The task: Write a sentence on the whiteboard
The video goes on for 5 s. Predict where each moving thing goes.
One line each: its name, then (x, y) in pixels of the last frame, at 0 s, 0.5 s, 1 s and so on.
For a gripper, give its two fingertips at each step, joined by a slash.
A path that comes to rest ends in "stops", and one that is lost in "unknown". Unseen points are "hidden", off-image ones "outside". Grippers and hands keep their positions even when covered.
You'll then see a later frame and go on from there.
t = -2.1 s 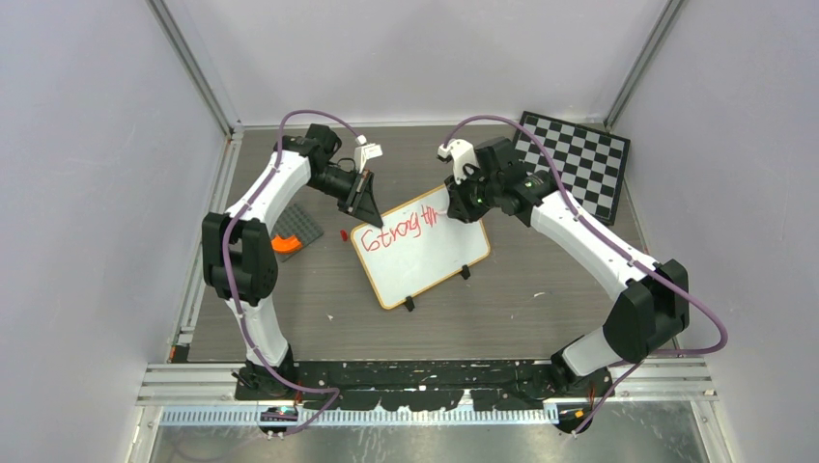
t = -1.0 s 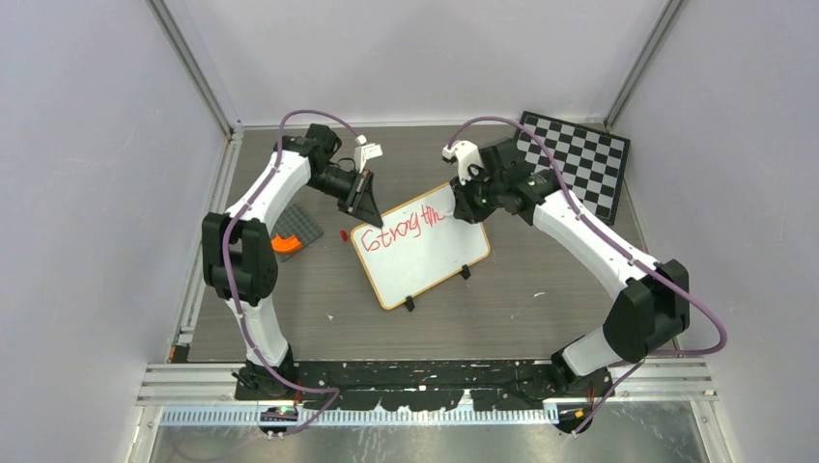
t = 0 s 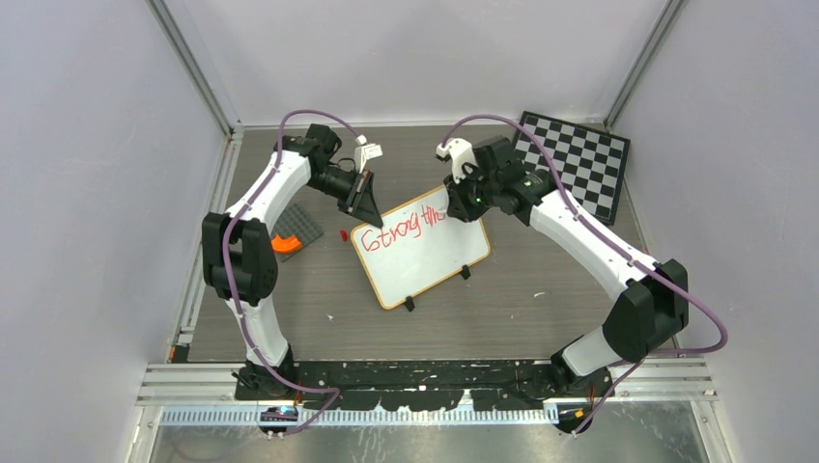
red marker: (454, 212) (458, 211) (462, 210) (461, 210) (462, 210) (464, 213) (465, 213) (467, 205) (468, 211) (471, 216) (475, 206)
robot's right gripper: (452, 211)/(455, 209) (455, 210)/(458, 208) (458, 209)/(460, 206) (458, 209)/(461, 207) (460, 208)/(463, 206) (461, 212)/(464, 210) (465, 213)/(468, 211) (465, 204)/(468, 202) (466, 211)/(469, 209) (470, 212)/(473, 210) (473, 205)/(476, 202)

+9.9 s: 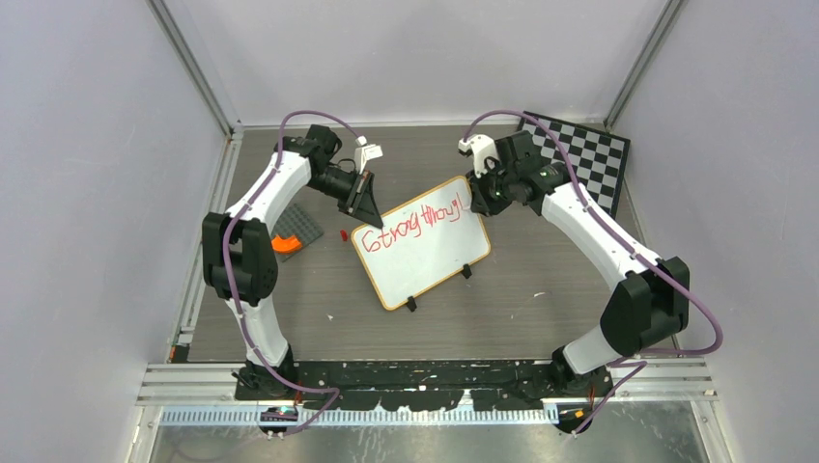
red marker: (477, 208) (476, 202) (477, 199) (476, 206) (453, 225) (432, 243) (420, 253) (408, 262) (402, 267) stops
robot's left gripper: (382, 225)/(383, 225) (382, 225)/(383, 226) (382, 225)/(383, 226) (382, 225)/(383, 226) (378, 225)/(384, 227) (356, 225)/(366, 228) (358, 233)/(367, 235) (365, 234)/(372, 237) (369, 236)/(372, 237) stops
robot's right gripper: (474, 208)/(477, 206) (473, 199)/(475, 197) (476, 197)/(479, 195) (478, 206)/(481, 204) (469, 205)/(472, 203) (430, 245)/(432, 242) (421, 259)/(423, 256) (407, 259)/(409, 256) (402, 268)/(404, 265) (405, 274)/(407, 270) (411, 268)/(413, 264)

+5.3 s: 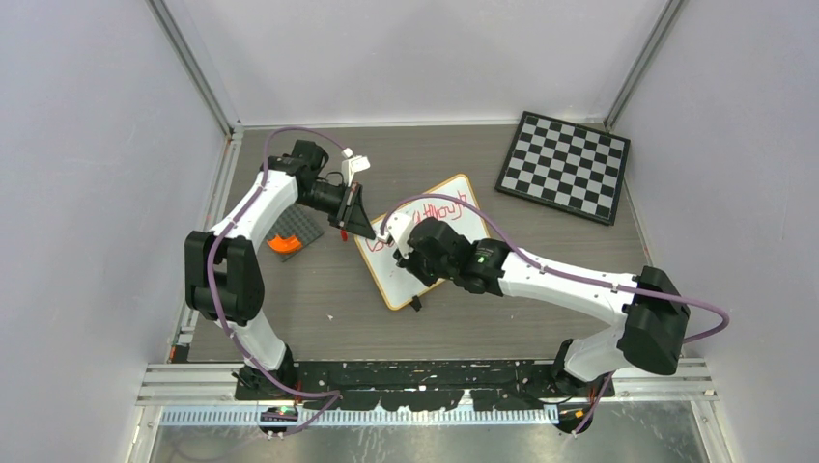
red marker: (402, 263) (402, 269) (404, 275) (403, 278) (411, 272) (417, 267) (417, 261) (413, 258) (415, 266) (420, 272) (427, 270)
robot's right gripper: (411, 267)/(413, 263) (410, 272)/(411, 269) (414, 277)/(415, 273) (406, 281)/(408, 278) (414, 274)/(416, 270) (415, 269)/(417, 265) (423, 266)/(425, 263) (414, 257)/(416, 254) (420, 273)/(422, 269) (425, 274)/(427, 270) (430, 267)/(432, 263)

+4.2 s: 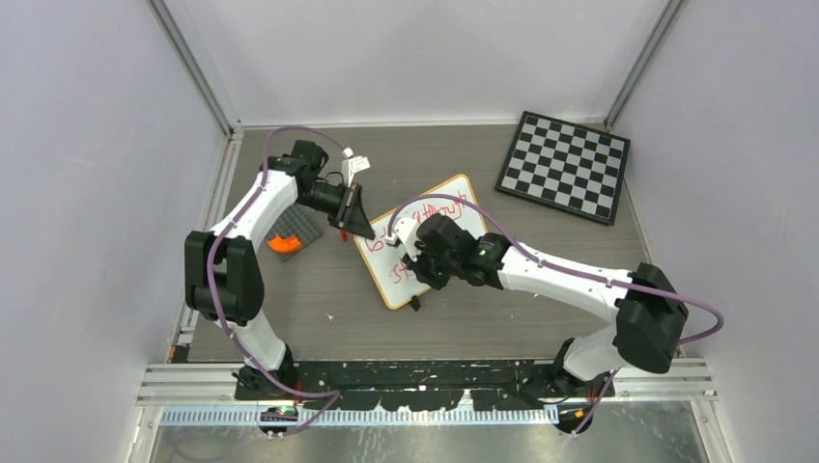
red marker: (417, 272) (423, 271) (430, 269) (430, 265) (430, 266) (431, 269) (432, 272) (433, 266) (434, 262) (436, 262) (442, 261)
robot's right gripper: (422, 275)/(424, 272) (425, 273)/(427, 269) (430, 266)/(433, 263) (425, 263)/(428, 260) (426, 262)/(429, 259) (431, 270)/(433, 267) (431, 271)/(433, 268) (430, 263)/(432, 260) (433, 262)/(435, 259) (435, 258)/(437, 255) (440, 268)/(442, 265)

